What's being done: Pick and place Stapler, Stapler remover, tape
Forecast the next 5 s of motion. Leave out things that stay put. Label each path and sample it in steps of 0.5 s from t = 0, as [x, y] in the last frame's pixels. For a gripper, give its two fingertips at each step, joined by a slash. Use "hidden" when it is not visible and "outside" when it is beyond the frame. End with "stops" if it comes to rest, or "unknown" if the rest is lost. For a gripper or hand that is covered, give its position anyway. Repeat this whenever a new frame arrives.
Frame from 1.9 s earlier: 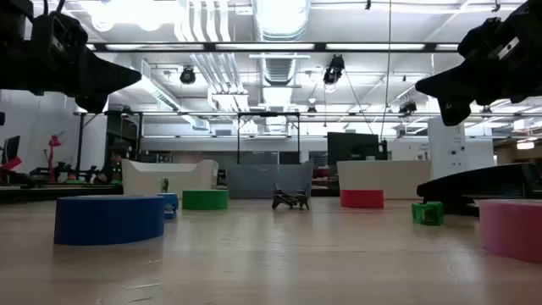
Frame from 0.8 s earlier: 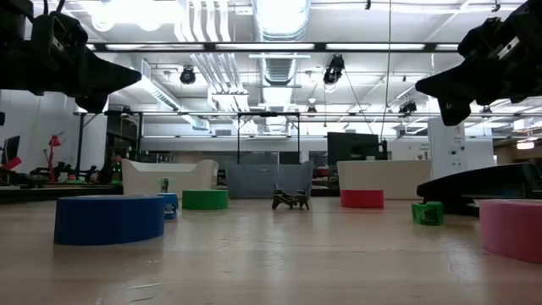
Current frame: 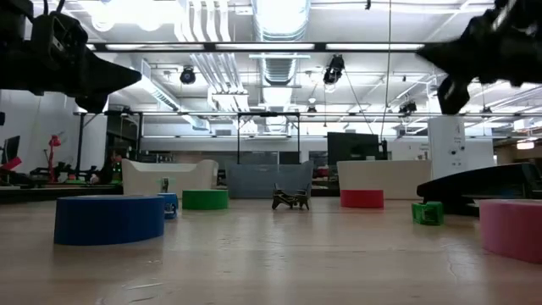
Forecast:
red tape roll: [362, 198] [362, 198] [362, 198] [362, 198] [362, 198] [362, 198] [364, 198] [360, 196] [364, 168] [370, 141] hidden
robot's right gripper: [416, 47]/[416, 47] [417, 23]/[417, 24] [381, 92]/[381, 92] [363, 148]/[372, 156] [355, 173]/[370, 178] [359, 184]/[371, 186] [362, 194]/[371, 196] [364, 195]/[366, 195] [344, 141]/[345, 141] [388, 144]/[390, 145] [406, 163]/[409, 163]

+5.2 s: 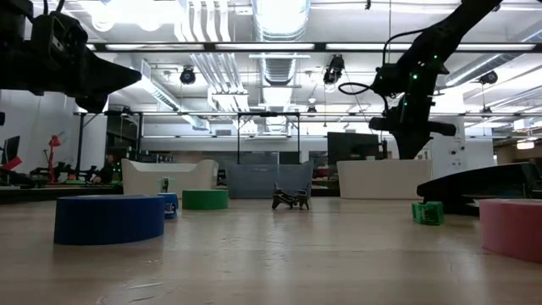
green tape roll: [205, 199] [205, 199] [205, 199] [205, 199] [205, 199] [205, 199] [205, 199] [211, 199] [234, 178] [268, 142] [308, 141]
robot's right gripper: [403, 164]/[405, 165] [410, 172]/[412, 172] [407, 172]/[415, 172] [372, 142]/[382, 146] [306, 103]/[313, 111] [237, 105]/[245, 116] [208, 161]/[224, 175] [214, 193]/[227, 200] [225, 192]/[227, 193] [270, 145]/[271, 146] [320, 125]/[321, 125]

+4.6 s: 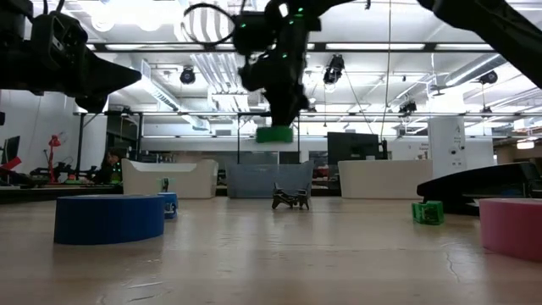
green tape roll: [274, 135] [316, 143] [357, 152] [399, 160] hidden hidden hidden hidden hidden hidden hidden
robot's right gripper: [278, 136]/[279, 137] [335, 127]/[336, 127] [393, 156]/[396, 156] [400, 163]/[403, 162] [404, 169]/[407, 169] [406, 170]/[413, 168] [386, 143]/[395, 143] [342, 108]/[349, 115] [335, 100]/[342, 110] [365, 62]/[365, 77] [431, 62]/[420, 77]

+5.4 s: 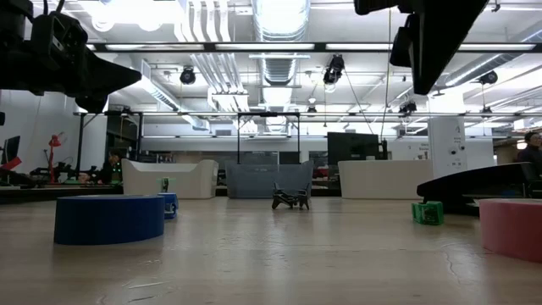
pink tape roll: [525, 230] [525, 230] [525, 230] [526, 230] [531, 230] [524, 223] [461, 183] [367, 125] [371, 140] hidden hidden
robot's right gripper: [434, 78]/[428, 89] [453, 100]/[443, 110] [481, 84]/[450, 112] outside outside/[537, 221] [522, 214]/[515, 216] [439, 162]/[436, 165] [370, 122]/[371, 122] [376, 133]/[379, 133] [376, 163]/[379, 163] [377, 175]/[380, 175]

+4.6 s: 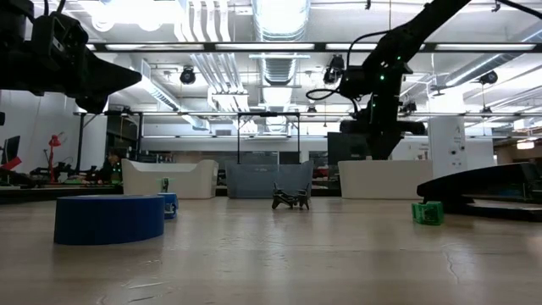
robot's left gripper: [136, 85]/[136, 84] [136, 85]/[136, 84] [136, 85]/[136, 84] [136, 85]/[136, 84] [136, 85]/[136, 84] [136, 85]/[136, 84] [136, 85]/[136, 84] [137, 82]/[137, 80] [138, 59]/[138, 56] [140, 63]/[140, 60] [142, 78]/[142, 78]
robot's right gripper: [376, 166]/[379, 165] [376, 175]/[379, 175] [373, 174]/[378, 174] [366, 167]/[376, 167] [339, 144]/[348, 146] [305, 124]/[312, 127] [274, 100]/[280, 106] [254, 79]/[254, 80] [247, 71]/[247, 71] [244, 66]/[244, 66] [244, 67]/[244, 67]

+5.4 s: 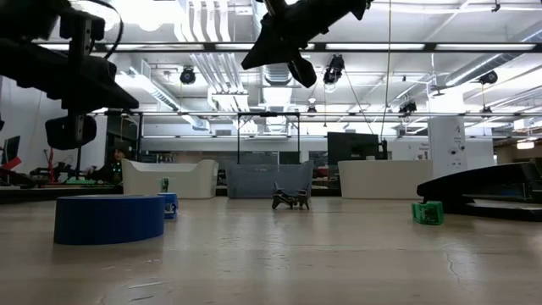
blue tape roll: [109, 219] [109, 219] [109, 219] [109, 219] [109, 219] [118, 212] [177, 162] [230, 104] [247, 55] [249, 52] [248, 50]
robot's left gripper: [131, 112]/[131, 111] [132, 124]/[132, 123] [147, 124]/[148, 109] [143, 145]/[138, 114] [135, 199]/[128, 178] [130, 198]/[129, 193] [185, 165]/[187, 159] [236, 98]/[240, 92] [238, 58]/[241, 53] stops
robot's right gripper: [243, 65]/[243, 65] [243, 63]/[243, 63] [277, 41]/[277, 42] [289, 34]/[289, 35] [293, 31]/[293, 31] [298, 38]/[298, 38] [308, 15]/[308, 15] [326, 25]/[326, 25] [334, 24]/[335, 26] outside/[291, 26] [255, 11]/[267, 46]

